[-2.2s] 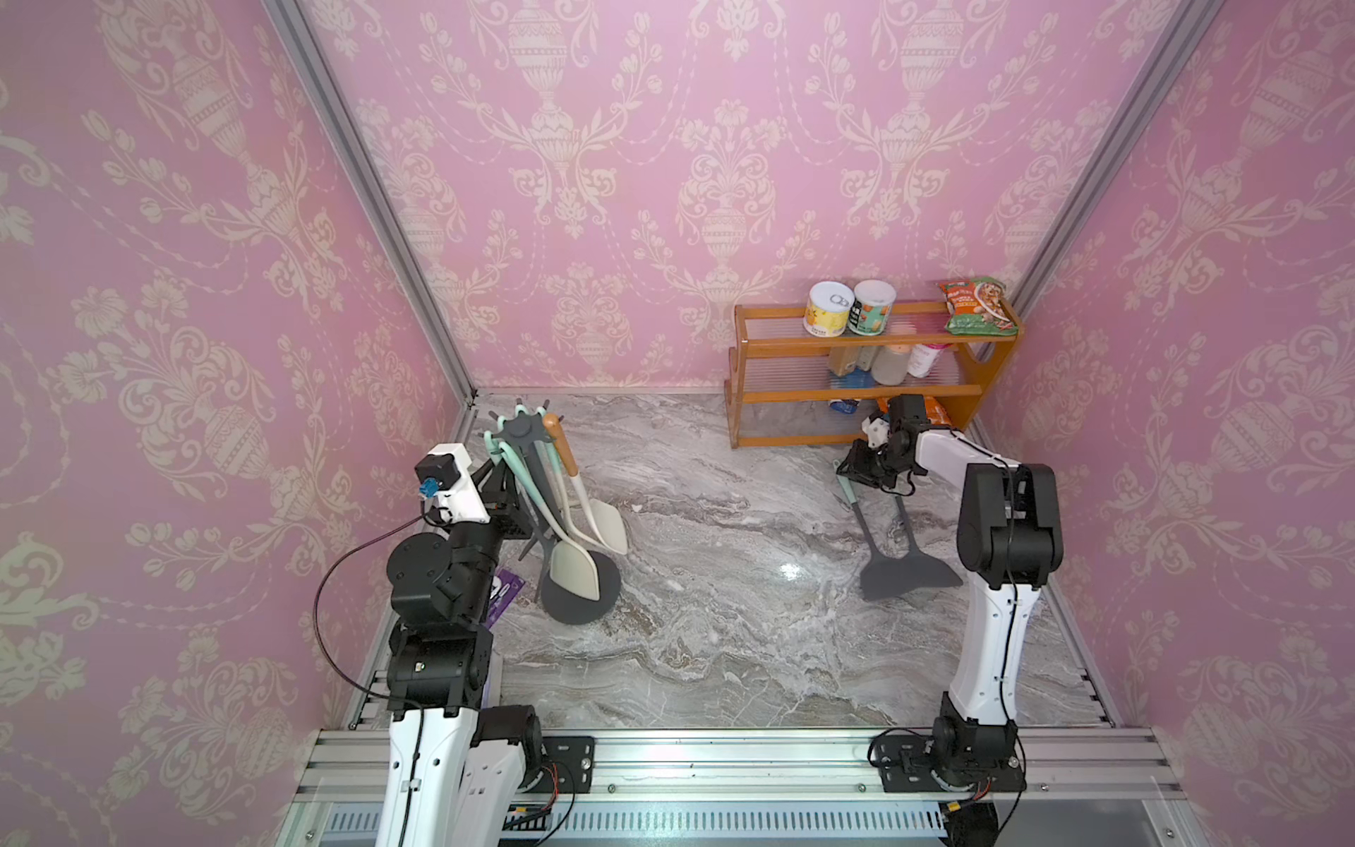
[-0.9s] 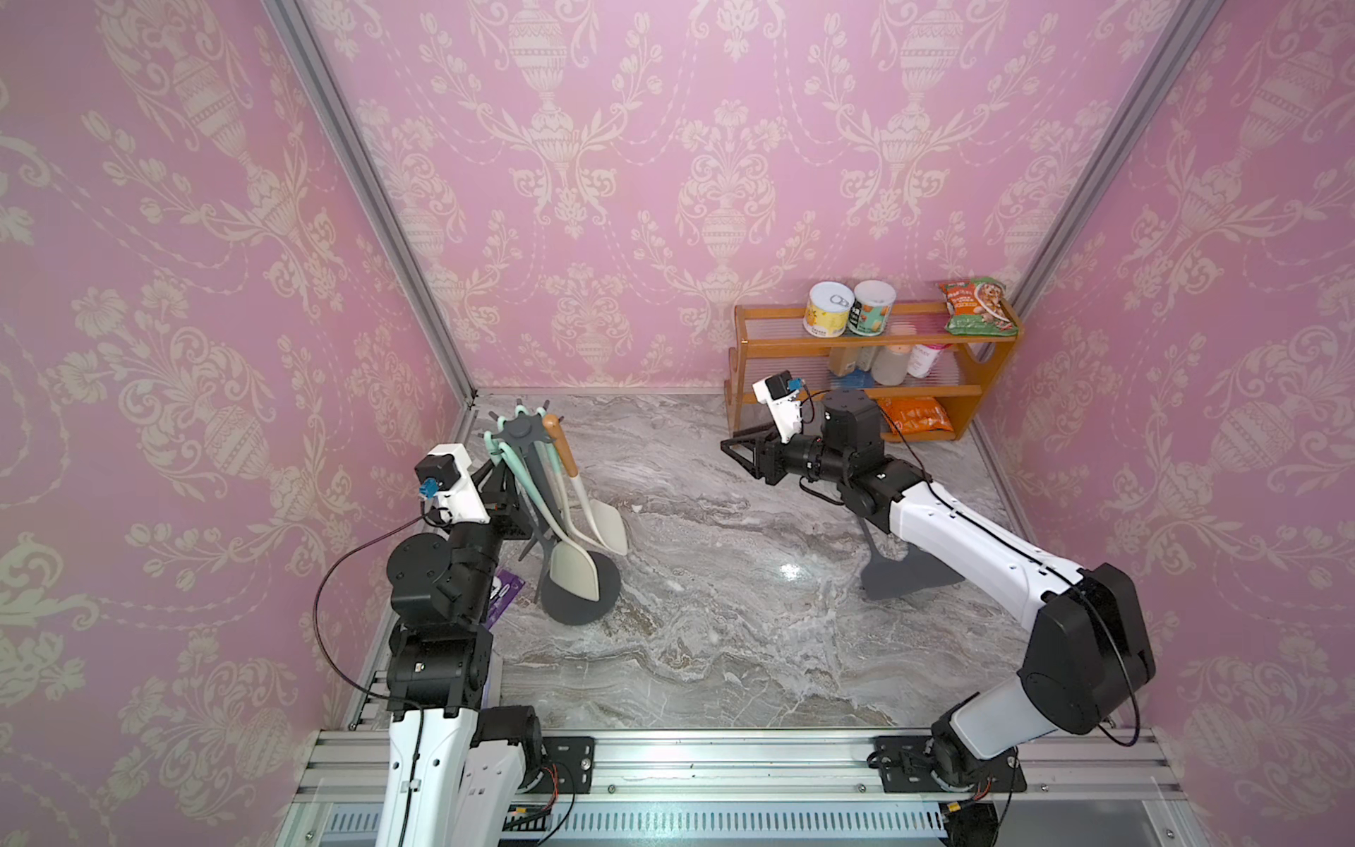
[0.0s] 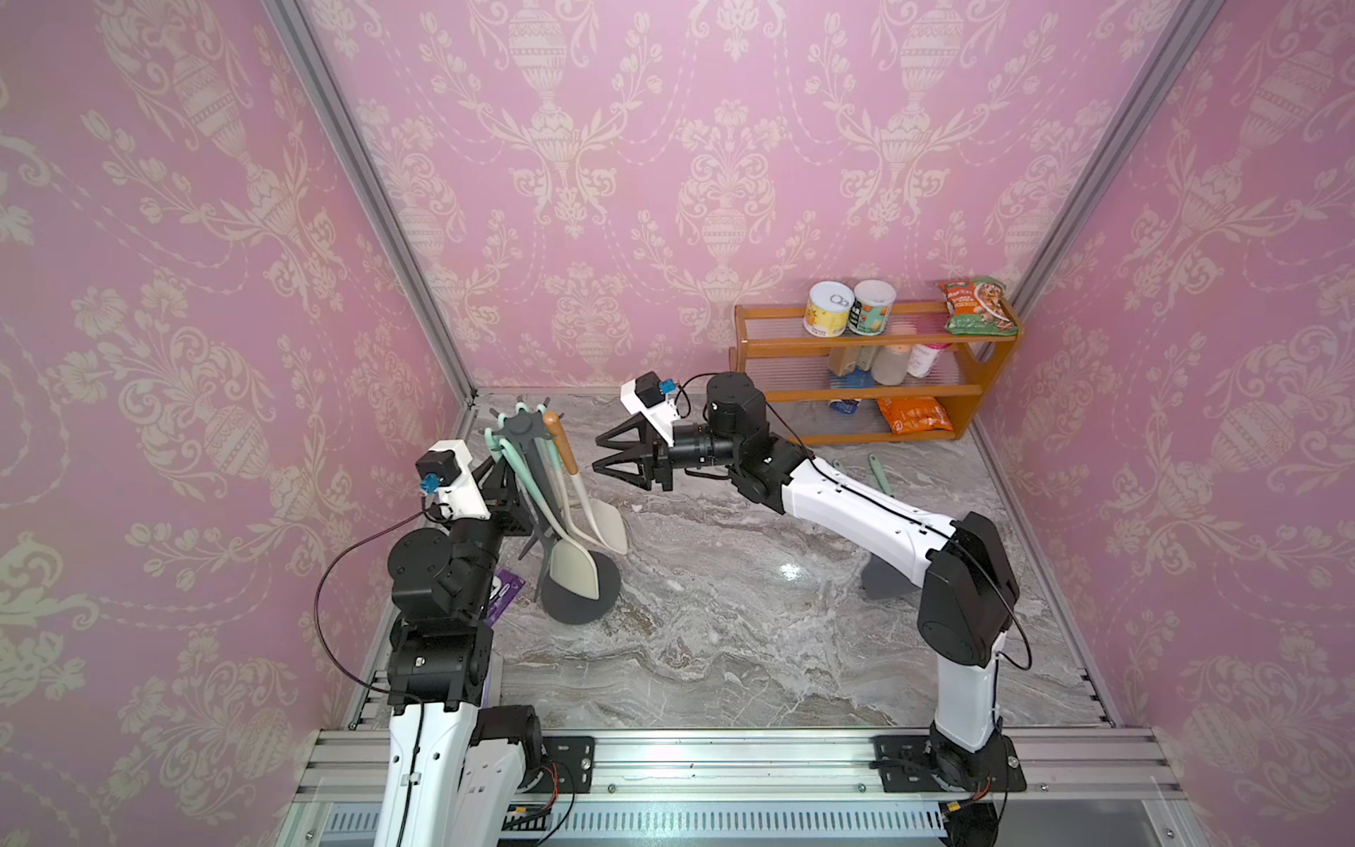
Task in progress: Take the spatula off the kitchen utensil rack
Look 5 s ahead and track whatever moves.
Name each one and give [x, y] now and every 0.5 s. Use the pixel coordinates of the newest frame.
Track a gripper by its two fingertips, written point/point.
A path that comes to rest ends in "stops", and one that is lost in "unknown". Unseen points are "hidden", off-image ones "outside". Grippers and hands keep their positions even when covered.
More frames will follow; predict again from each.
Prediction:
cream spatula with wooden handle: [589, 493] [586, 485] [584, 484] [582, 485] [583, 488] [587, 492] [592, 499] [599, 496] [658, 480] [742, 481] [793, 493]
robot's right gripper: [593, 466]/[596, 443] [560, 485]/[562, 461] [569, 486]/[571, 461] [560, 460]/[564, 432] [560, 460]/[562, 441] [560, 469]/[561, 455] [559, 470]/[560, 460] [569, 463]/[571, 453] [627, 442]/[631, 432] [711, 422]/[720, 417] [780, 429]/[790, 427]

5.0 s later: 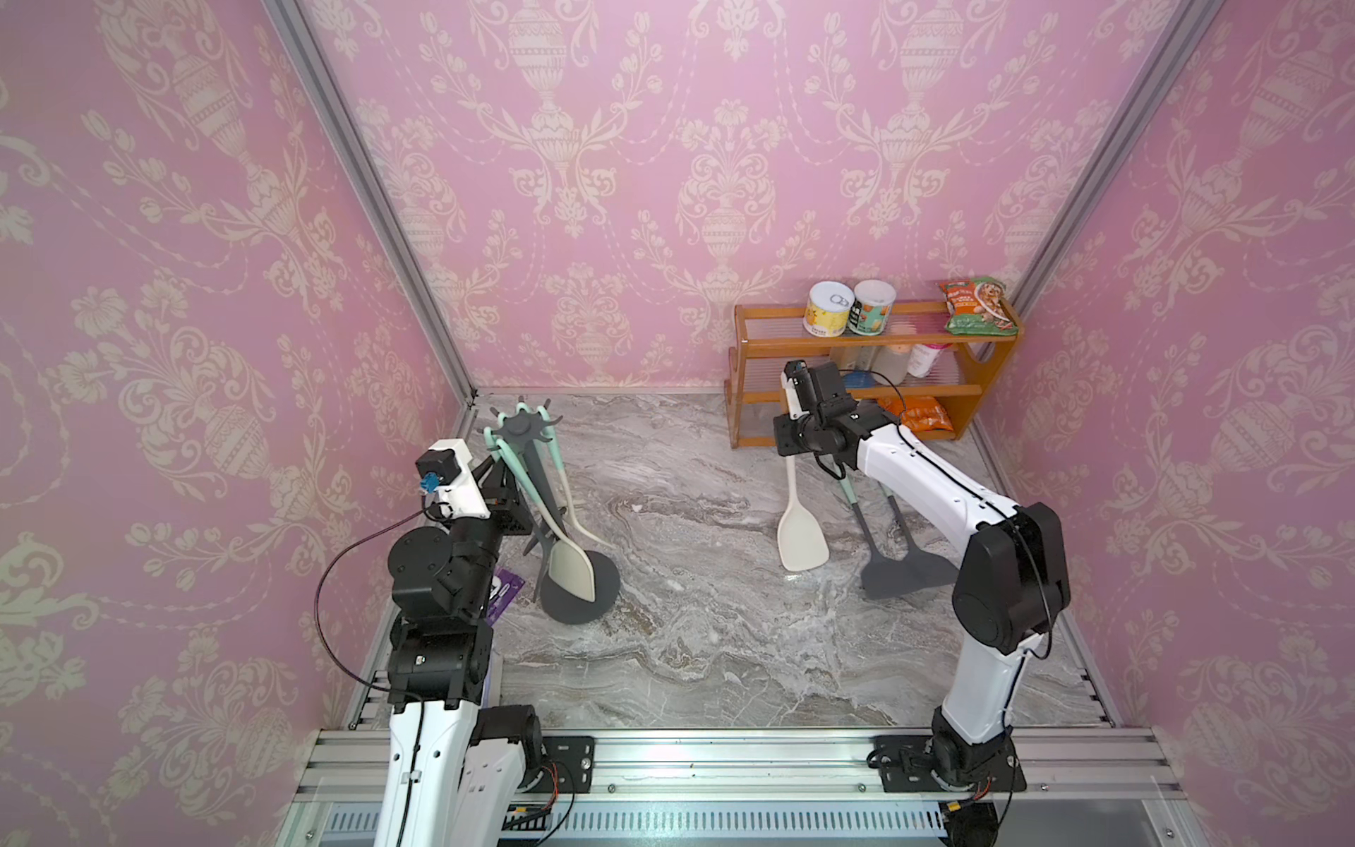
cream spatula with wooden handle: [796, 493] [796, 512] [811, 538] [824, 540] stops
robot's right gripper: [781, 432]/[791, 430] [780, 451]/[790, 449] [787, 480]/[796, 479] [803, 488]/[812, 488] [805, 493]/[815, 492] [795, 484]/[816, 480] [673, 463]/[685, 447] [605, 436]/[609, 418] [561, 455]/[561, 434] [545, 464]/[543, 444] [545, 468]/[545, 462]

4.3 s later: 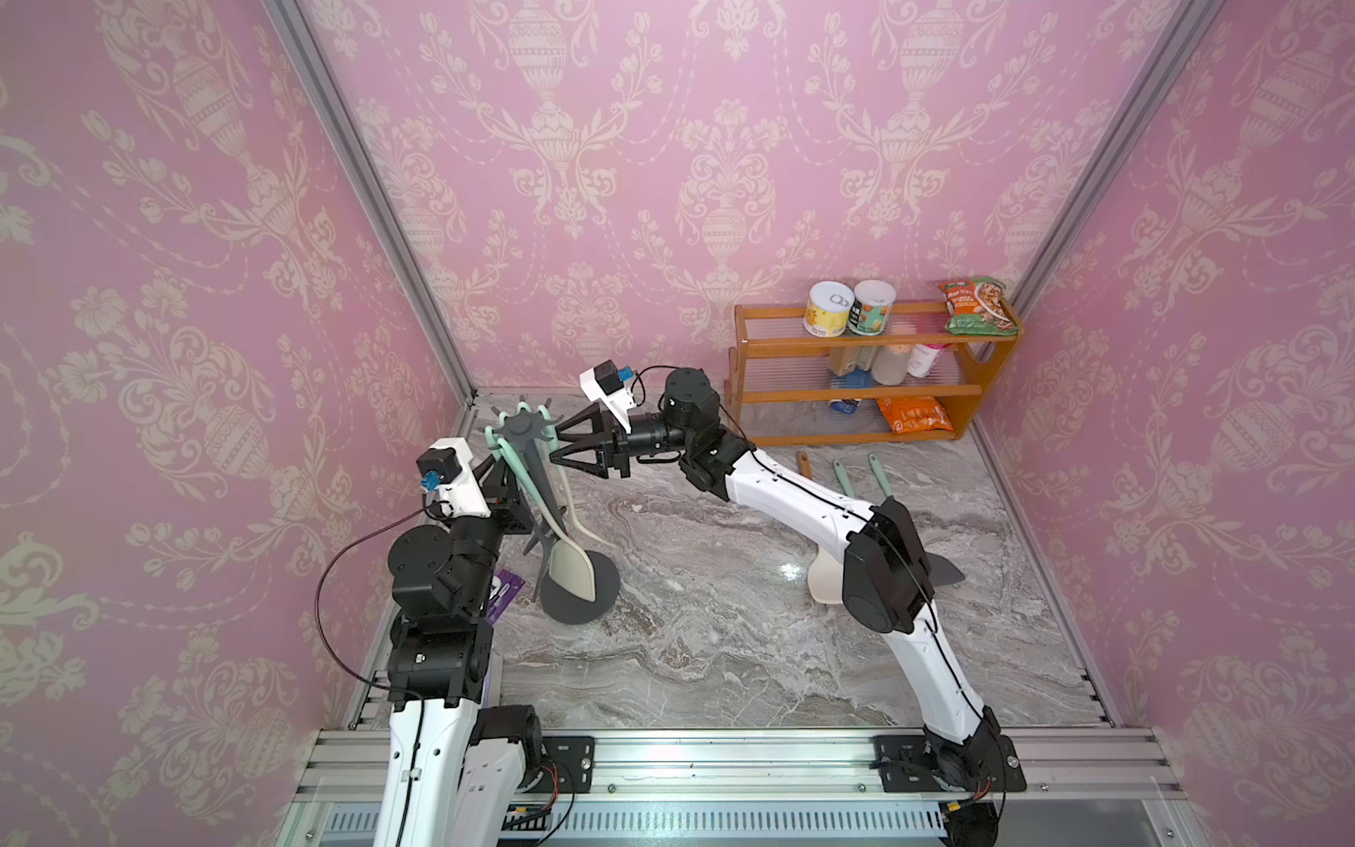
cream spatula with mint handle: [570, 481] [572, 479] [575, 477] [583, 468] [598, 452] [636, 427] hidden [758, 493] [764, 512] [765, 526] [766, 531]
robot's right gripper: [550, 458]/[549, 436] [544, 468]/[544, 461] [546, 468]/[547, 462] [548, 454]/[551, 447] [554, 441]/[558, 434] [583, 402]/[588, 396] [664, 366]/[670, 362] [726, 430]/[732, 427] [748, 449]/[754, 447] [743, 480]/[748, 478] [750, 489]/[755, 487]

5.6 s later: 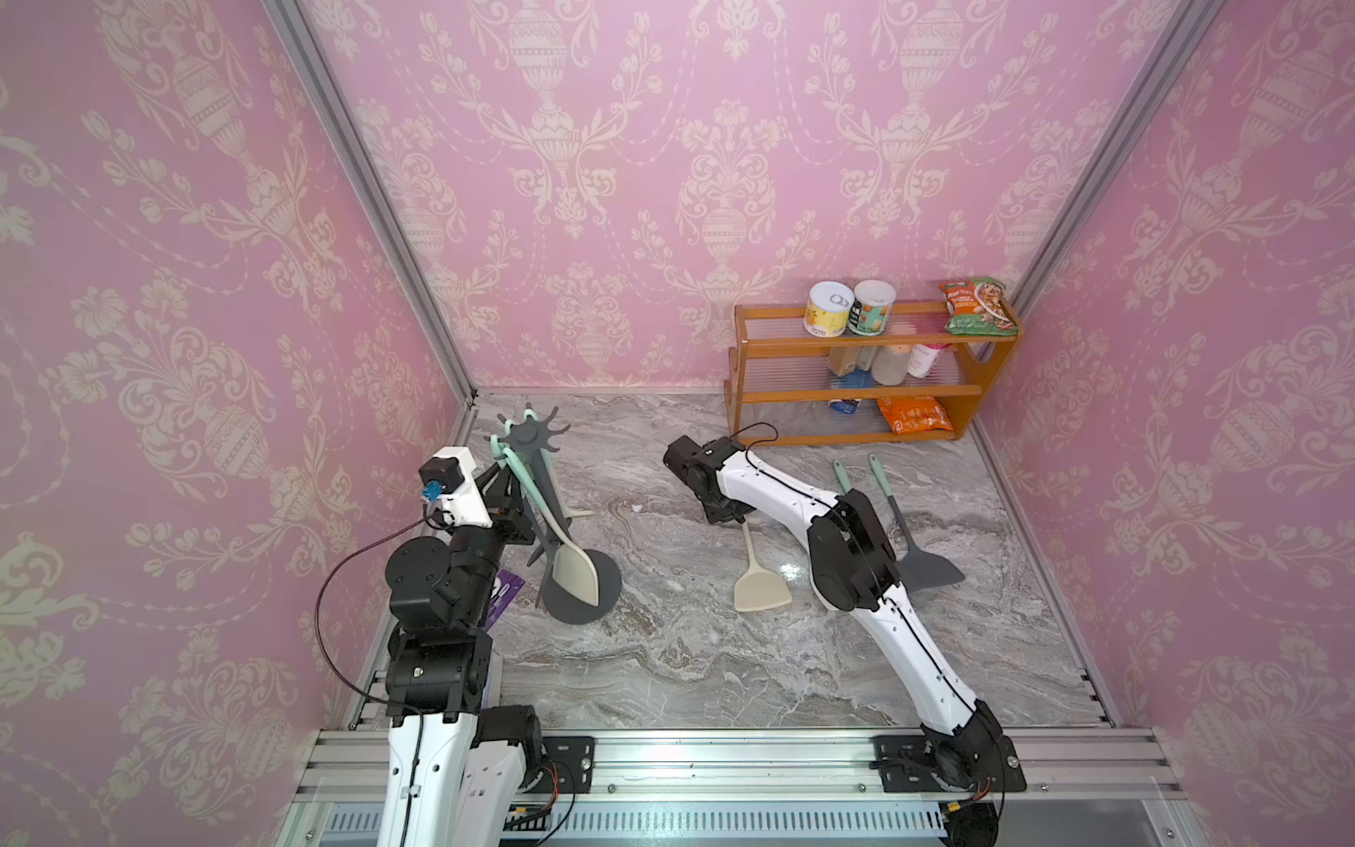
cream spatula with mint handle: [754, 548] [754, 548] [755, 548] [777, 540] stops
robot's right gripper: [738, 509]/[750, 503] [736, 510]/[747, 507] [741, 510]/[746, 509] [767, 504]/[773, 503] [785, 499]/[790, 499] [781, 500]/[786, 500] [776, 502]/[782, 502] [765, 504]/[778, 504] [742, 479]/[766, 476] [641, 440]/[656, 427] [589, 436]/[593, 422]

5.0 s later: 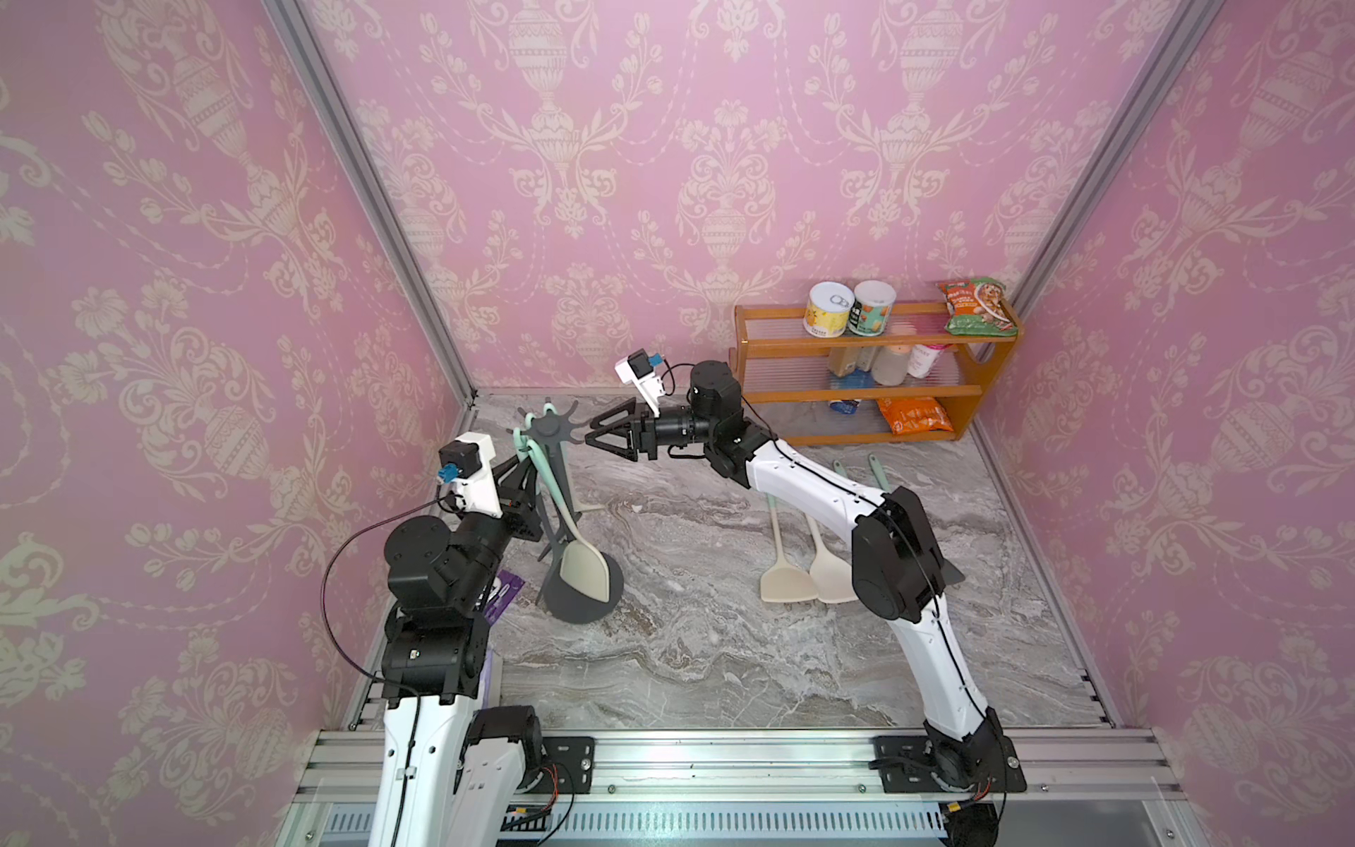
cream spatula with mint handle: [567, 466] [565, 470] [565, 470] [565, 470] [569, 470] [585, 458] [634, 468] [684, 479] [719, 494] [713, 502] [708, 510]
robot's right gripper: [586, 438]/[590, 424] [568, 451]/[567, 434] [553, 455]/[552, 434] [546, 468]/[548, 447] [542, 483]/[544, 474] [557, 462]/[559, 457] [609, 430]/[613, 427] [691, 419]/[696, 417] [710, 471]/[714, 469] [694, 473]/[698, 472] [697, 481]/[702, 479]

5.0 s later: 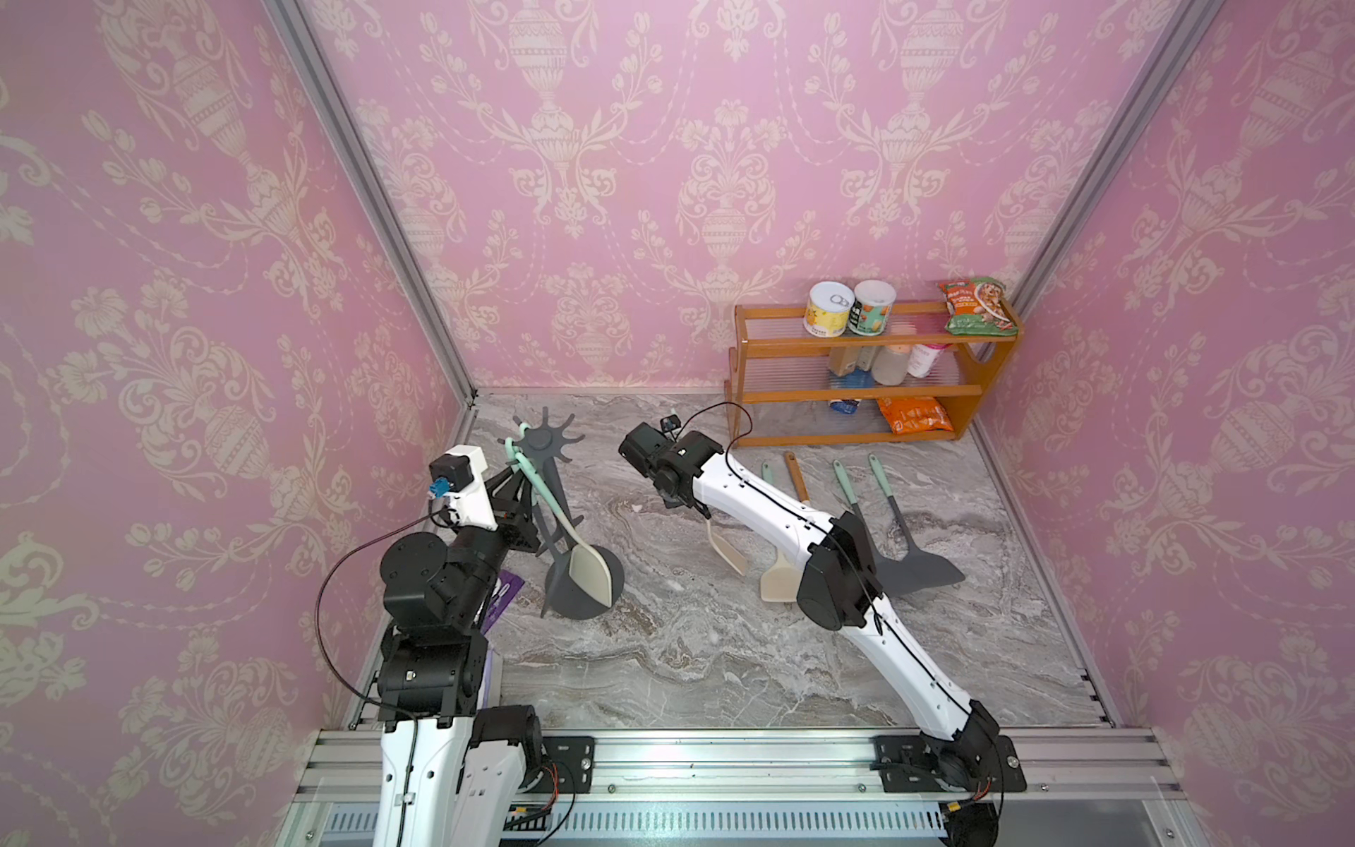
cream spatula with mint handle: [707, 510] [714, 519] [720, 521] [705, 523] [714, 527] [720, 531] [735, 536] [749, 540] stops
robot's left gripper: [522, 465]/[530, 466] [522, 465]/[530, 465] [522, 465]/[530, 466] [523, 464]/[531, 465] [523, 464]/[531, 465] [523, 464]/[531, 465] [523, 464]/[531, 465] [523, 462]/[531, 463] [501, 470]/[509, 469] [495, 465]/[503, 463] [511, 462]/[523, 461]
robot's right gripper: [698, 480]/[702, 479] [709, 499]/[713, 498] [713, 503]/[723, 500] [701, 505]/[710, 503] [709, 517]/[714, 516] [717, 519]/[722, 519] [733, 524]/[738, 523] [730, 528]/[747, 524] [663, 507]/[681, 497] [611, 509]/[627, 490] [560, 514]/[574, 493]

